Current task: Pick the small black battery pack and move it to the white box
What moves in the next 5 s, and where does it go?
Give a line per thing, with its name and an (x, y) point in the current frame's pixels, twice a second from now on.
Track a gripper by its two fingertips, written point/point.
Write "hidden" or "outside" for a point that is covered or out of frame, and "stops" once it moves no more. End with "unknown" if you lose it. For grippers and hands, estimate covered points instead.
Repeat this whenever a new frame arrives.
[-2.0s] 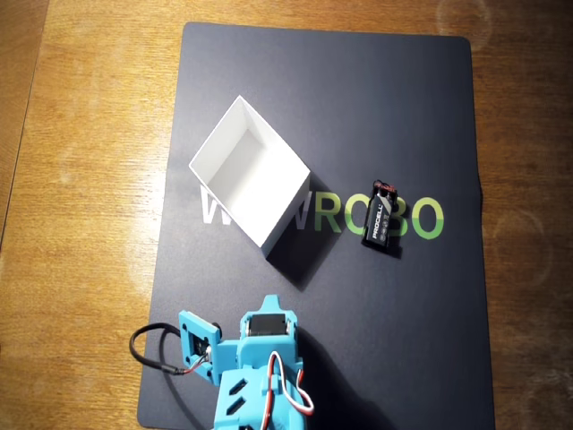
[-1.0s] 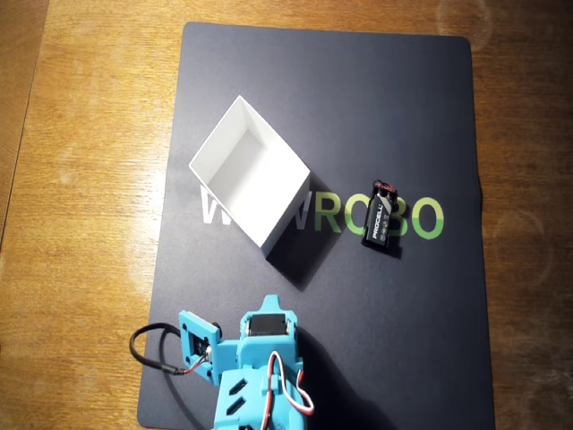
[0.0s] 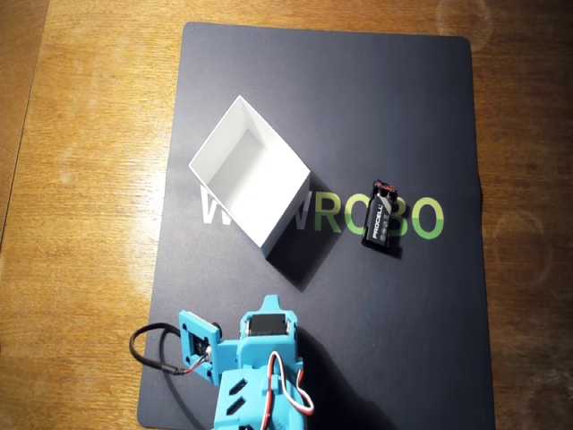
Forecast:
blue robot gripper: (271, 297)/(271, 303) (271, 297)/(271, 303) (271, 297)/(271, 303) (285, 271)/(284, 281) (302, 240)/(300, 254) (340, 211)/(334, 228) (418, 208)/(391, 219) (422, 231)/(382, 229) (422, 240)/(376, 234) (408, 224)/(362, 218) (410, 226)/(366, 220)

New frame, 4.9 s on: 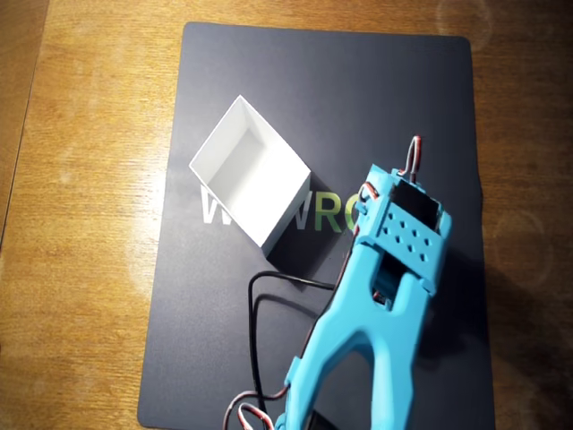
blue robot gripper: (411, 225)/(366, 219) (406, 229)/(364, 223) (406, 226)/(364, 219) (406, 226)/(365, 219) (405, 226)/(365, 220) (405, 227)/(365, 221) (405, 228)/(364, 221) (403, 225)/(364, 219) (401, 223)/(364, 217) (396, 222)/(365, 217) (393, 220)/(365, 215)

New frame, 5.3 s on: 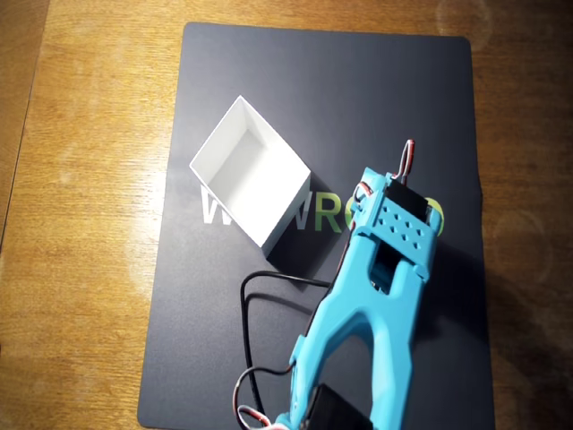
small black battery pack: hidden (377, 163) (351, 95) (298, 112) (262, 133) (260, 125) (264, 133) hidden (245, 165) (252, 162) (251, 163)
blue robot gripper: (391, 219)/(364, 213) (391, 182)/(362, 175) (364, 106)/(334, 96) (310, 124)/(281, 109) (268, 134)/(251, 133) (259, 104)/(262, 137) (260, 118)/(258, 149) (243, 134)/(244, 164) (243, 150)/(245, 179) (250, 148)/(251, 176) (247, 145)/(252, 178)

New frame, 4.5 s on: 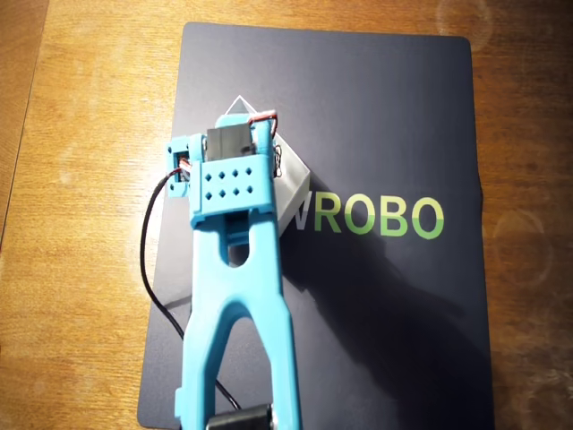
blue robot gripper: (250, 148)/(251, 176) (247, 145)/(252, 178) (244, 141)/(252, 179) (242, 138)/(253, 181) (239, 95)/(249, 150) (238, 64)/(246, 126) (244, 148)/(250, 192) (254, 206)/(259, 238) (261, 240)/(265, 260) (266, 267)/(268, 277) (269, 286)/(271, 292)

